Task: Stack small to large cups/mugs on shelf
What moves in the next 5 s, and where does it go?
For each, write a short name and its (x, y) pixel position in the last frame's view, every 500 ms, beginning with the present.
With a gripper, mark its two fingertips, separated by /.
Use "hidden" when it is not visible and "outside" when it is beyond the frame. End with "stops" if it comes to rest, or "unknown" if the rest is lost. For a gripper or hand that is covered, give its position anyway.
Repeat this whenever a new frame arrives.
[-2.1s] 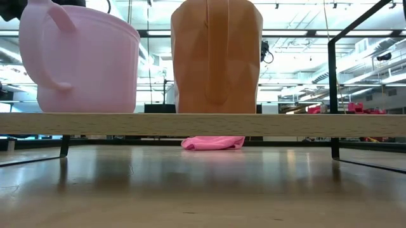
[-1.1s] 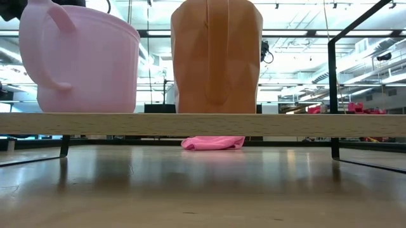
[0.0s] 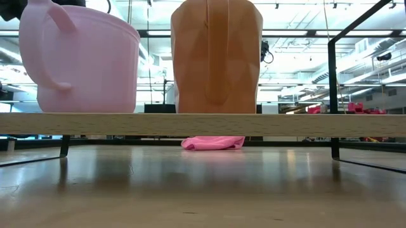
blue faceted translucent cup: hidden hidden (295, 3) (308, 12) (322, 24) (337, 37) (345, 46) (342, 46) (339, 47) stops
robot's right gripper: outside outside outside outside outside outside (336, 4)/(336, 5) (333, 3)/(333, 4) (334, 1)/(334, 2) (331, 3)/(331, 4) (332, 2)/(330, 5)

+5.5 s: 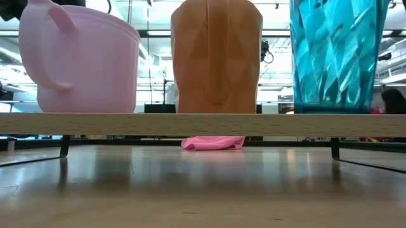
robot's left gripper: (98, 78)/(98, 78) (98, 78)/(98, 78) (97, 78)/(98, 78) (96, 80)/(96, 79) (96, 80)/(97, 79) (102, 75)/(103, 74) (108, 69)/(108, 69) (120, 49)/(121, 48) (121, 17)/(121, 16) (128, 9)/(127, 7) outside
robot's right gripper: (332, 1)/(330, 5) outside/(329, 7) (331, 1)/(328, 8) outside/(325, 1) outside outside outside outside outside outside outside

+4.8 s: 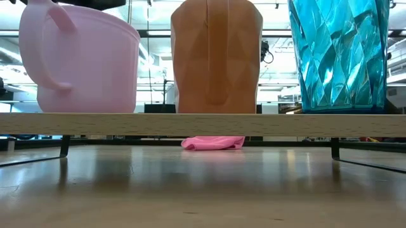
robot's left gripper: (125, 1)/outside (111, 12)/(112, 12) (101, 25)/(102, 24) (99, 33)/(100, 33) (90, 43)/(91, 42) (91, 45)/(92, 44) (85, 38)/(86, 37) (86, 43)/(87, 42) (87, 50)/(89, 49) (91, 63)/(92, 63) (91, 75)/(92, 75)
robot's right gripper: outside outside outside outside outside outside outside outside outside outside (348, 24)/(342, 28)

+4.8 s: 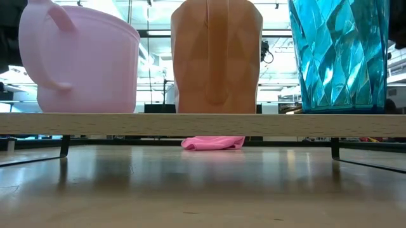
robot's left gripper: (91, 65)/(92, 64) (91, 78)/(93, 78) stops
robot's right gripper: outside/(344, 0) (348, 37)/(341, 40) stops

